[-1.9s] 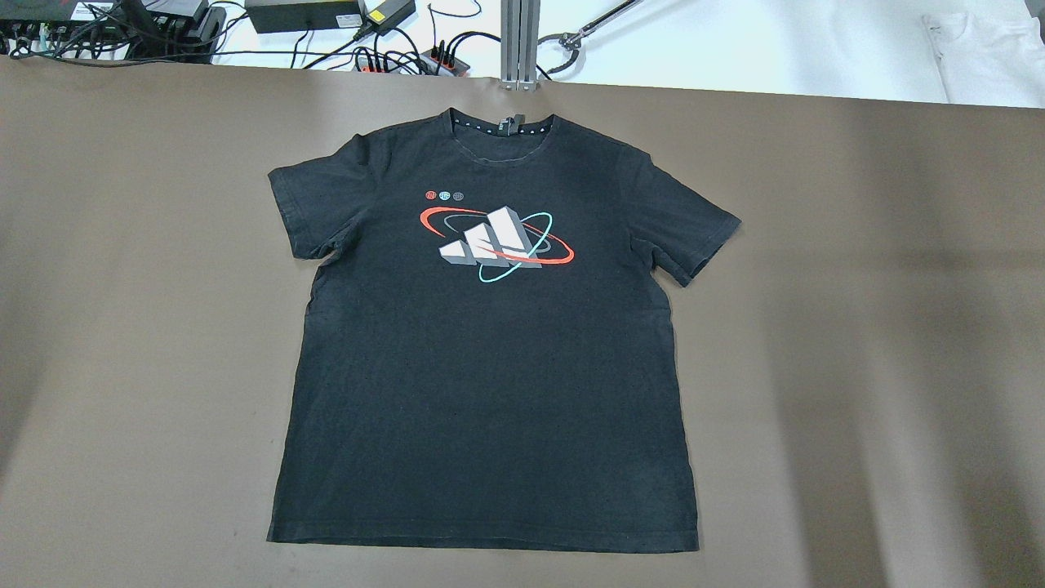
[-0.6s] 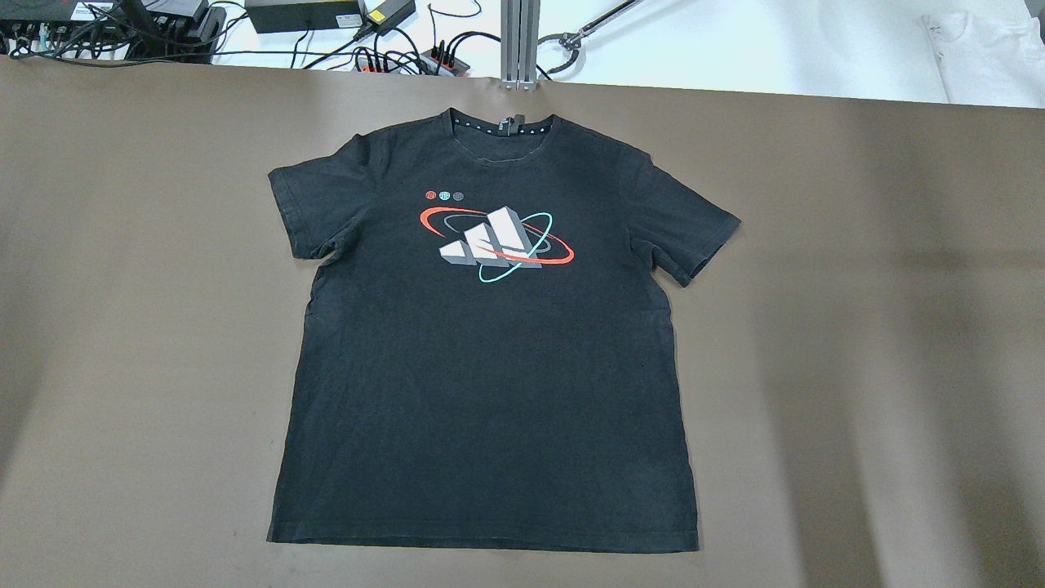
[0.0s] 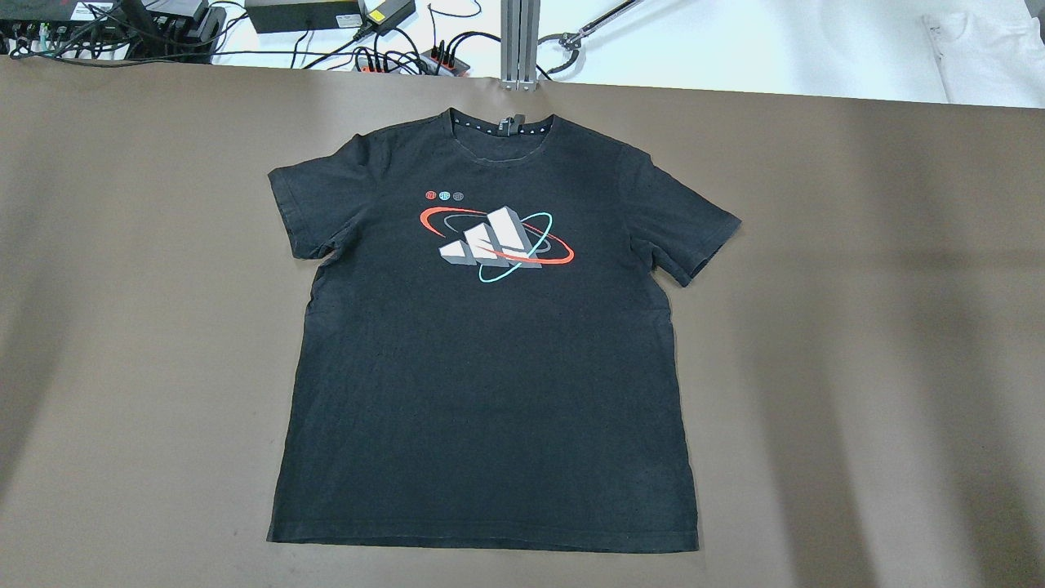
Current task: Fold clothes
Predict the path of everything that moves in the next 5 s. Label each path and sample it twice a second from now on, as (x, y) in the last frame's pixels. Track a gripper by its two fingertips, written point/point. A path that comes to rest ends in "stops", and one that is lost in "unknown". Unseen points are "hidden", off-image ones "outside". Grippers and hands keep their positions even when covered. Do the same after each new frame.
robot's left gripper: outside outside outside outside/(1, 131) (104, 129)/(162, 151) (238, 157)/(288, 169) (262, 172)/(308, 183) (274, 179)/(296, 184) (261, 167)/(294, 174) (252, 162)/(287, 170) (259, 166)/(279, 171)
robot's right gripper: outside outside outside (979, 211)/outside (828, 220)/(888, 206) (799, 227)/(857, 214) (792, 233)/(850, 219) stops

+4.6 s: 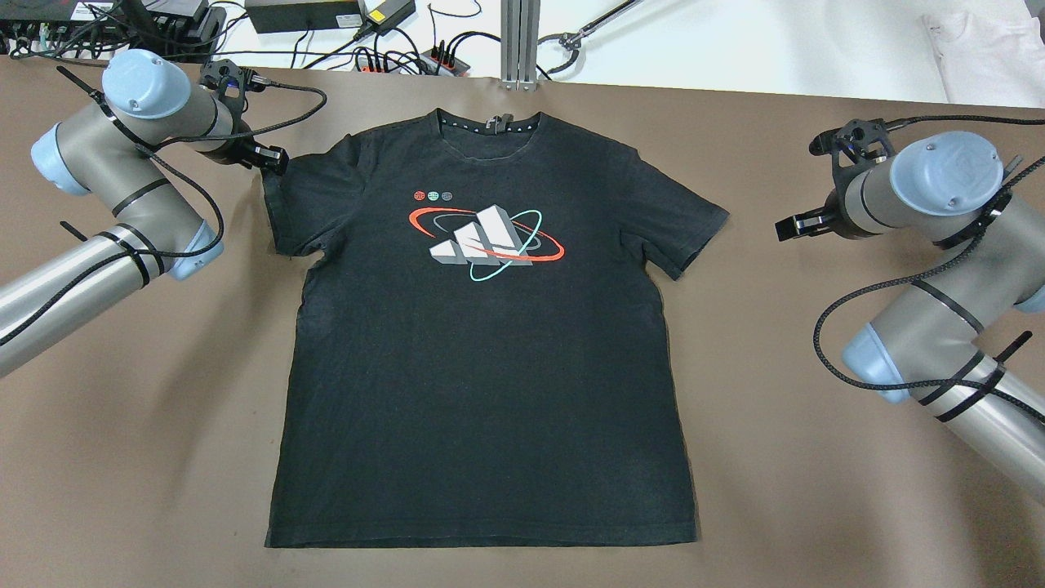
robot's left gripper: (254, 164)/(284, 170) (260, 167)/(278, 171) (272, 165)/(272, 165) (301, 148)/(301, 148) (373, 159)/(373, 159) (417, 191)/(417, 191) (409, 195)/(422, 194) (395, 180)/(444, 174) stops
robot's right gripper: (791, 232)/(848, 219) (791, 233)/(849, 219) (791, 233)/(848, 219) (788, 236)/(845, 222) (785, 239)/(842, 225) (784, 240)/(841, 226) (781, 242)/(837, 228) (753, 220)/(808, 212) (716, 197)/(764, 197) (698, 199)/(741, 201) (705, 209)/(742, 211)

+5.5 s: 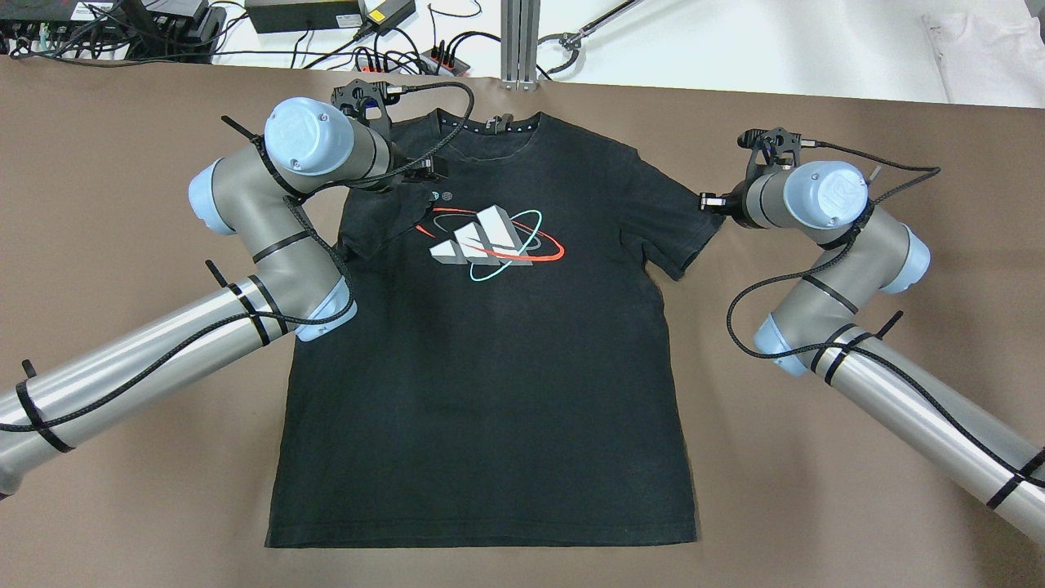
robot's left gripper: (386, 182)/(438, 176) (387, 182)/(438, 176) (384, 179)/(435, 175) (379, 180)/(431, 176) (375, 182)/(426, 178) (374, 183)/(425, 179) (369, 186)/(421, 182) (321, 211)/(374, 206) (285, 283)/(337, 270) (268, 395)/(322, 378) (262, 492)/(318, 478)
robot's right gripper: (710, 208)/(731, 210) (718, 205)/(718, 205) (675, 179)/(675, 180) (606, 186)/(607, 186) (597, 205)/(598, 205) (592, 201)/(603, 204) (557, 189)/(606, 202) (568, 216)/(620, 229) (576, 302)/(629, 318) (620, 405)/(675, 424) (656, 478)/(711, 500)

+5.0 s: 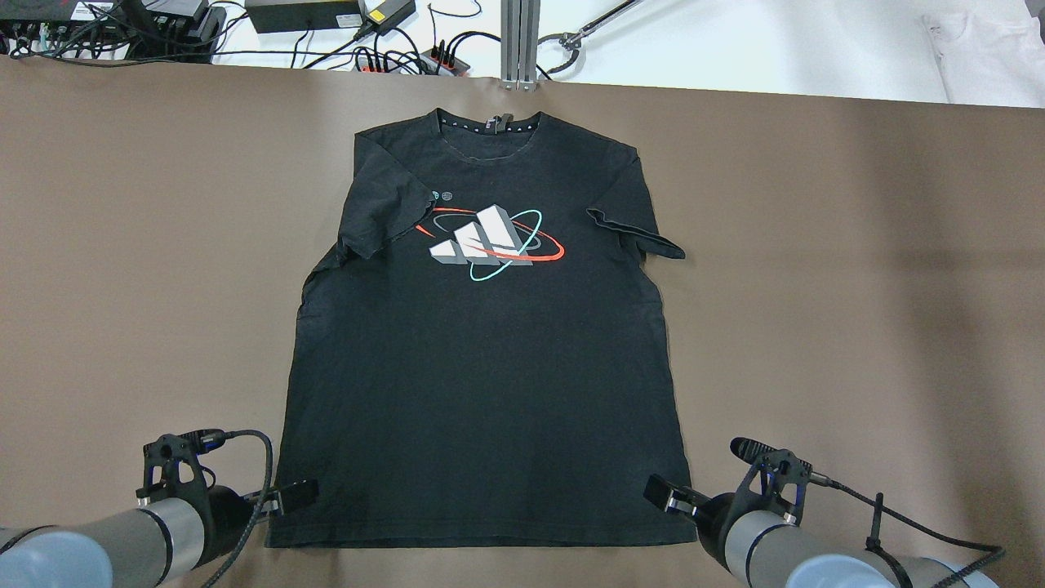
black printed T-shirt: (485, 340) (485, 340) (485, 340) (485, 340) (485, 340) (485, 340) (485, 340) (485, 340) (488, 326) (491, 310) (493, 301)
robot's left gripper: (262, 493)/(318, 479) (251, 523)/(300, 514) (264, 528)/(293, 523) (265, 531)/(291, 527) (278, 529)/(280, 529) (279, 529)/(281, 529) (282, 529)/(283, 529) (284, 528)/(285, 528) (289, 515)/(290, 515) (311, 421)/(313, 421) (321, 344)/(323, 344)
robot's right gripper: (656, 478)/(711, 500) (664, 501)/(721, 523) (665, 502)/(721, 523) (664, 502)/(721, 523) (662, 503)/(719, 524) (663, 517)/(717, 535) (673, 519)/(708, 531) (688, 524)/(689, 525) (678, 509)/(679, 510) (669, 425)/(670, 425) (669, 391)/(670, 391)

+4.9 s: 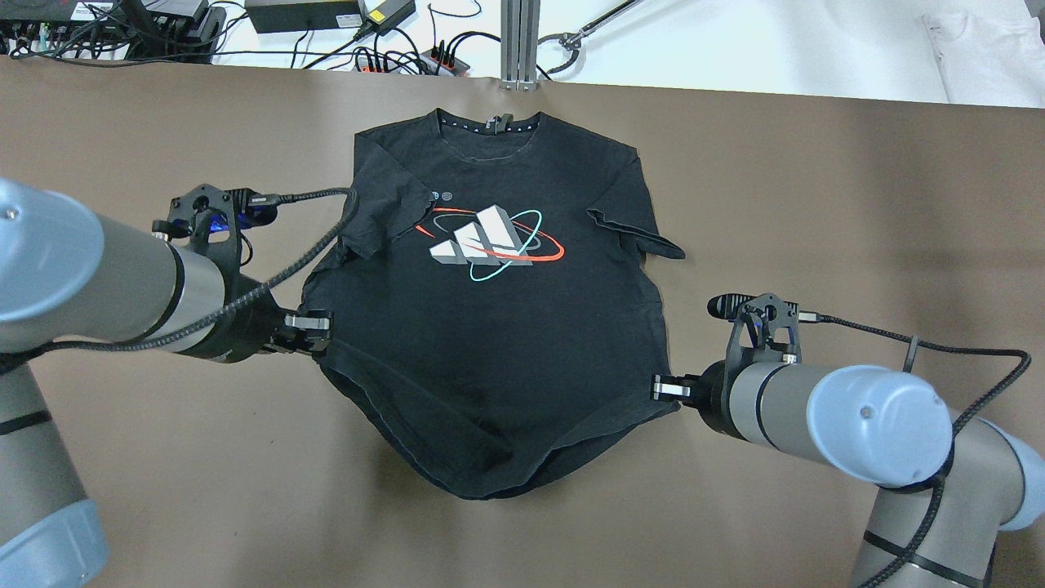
black printed T-shirt: (493, 297) (489, 336) (480, 395) (474, 428) (471, 401) (467, 381) (468, 376) (468, 370) stops
robot's left gripper: (323, 345)/(325, 345) (299, 459)/(301, 459) outside (231, 584)/(233, 585) (244, 397)/(246, 396) (241, 303)/(243, 303) (257, 268)/(259, 268) (273, 263)/(274, 262) (280, 263)/(282, 263) (287, 275)/(289, 275) (273, 267)/(304, 269)
robot's right gripper: (668, 387)/(670, 387) (688, 499)/(690, 499) outside outside (689, 467)/(691, 467) (709, 367)/(711, 367) (675, 323)/(677, 324) (671, 299)/(672, 299) (668, 294)/(669, 295) (663, 294)/(671, 295) (642, 291)/(680, 293)

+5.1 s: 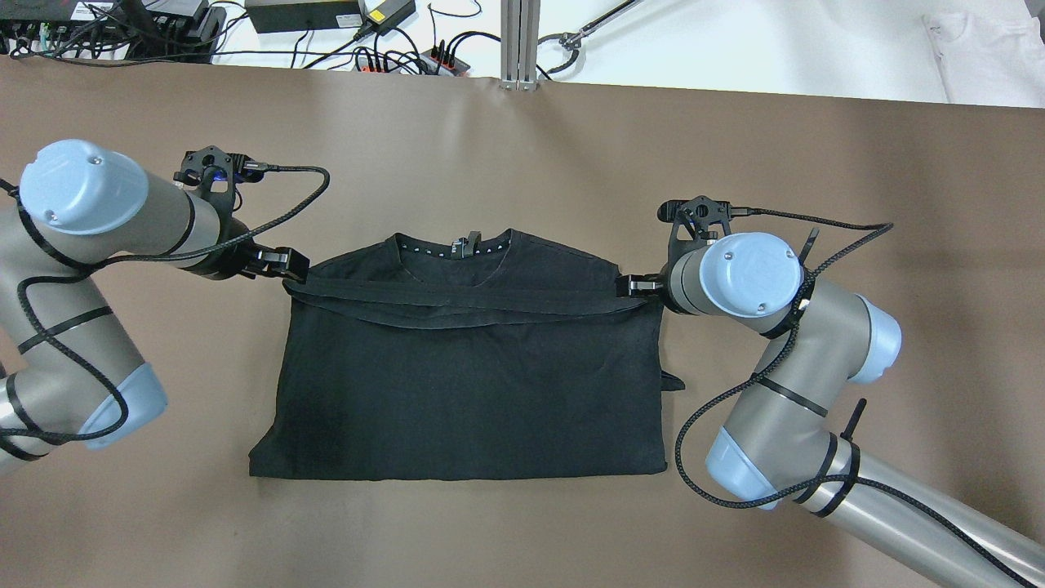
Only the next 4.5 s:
black printed T-shirt: (469, 366) (469, 366) (469, 366) (469, 366) (470, 366) (470, 366) (470, 357) (460, 328) (472, 288) (495, 278)
robot's left gripper: (265, 271)/(304, 275) (233, 330)/(290, 340) (239, 405)/(291, 421) (254, 438)/(298, 452) (259, 451)/(297, 464) (277, 457)/(286, 460) (274, 433)/(276, 434) (264, 301)/(266, 301) (323, 191)/(325, 192) (384, 146)/(386, 146)

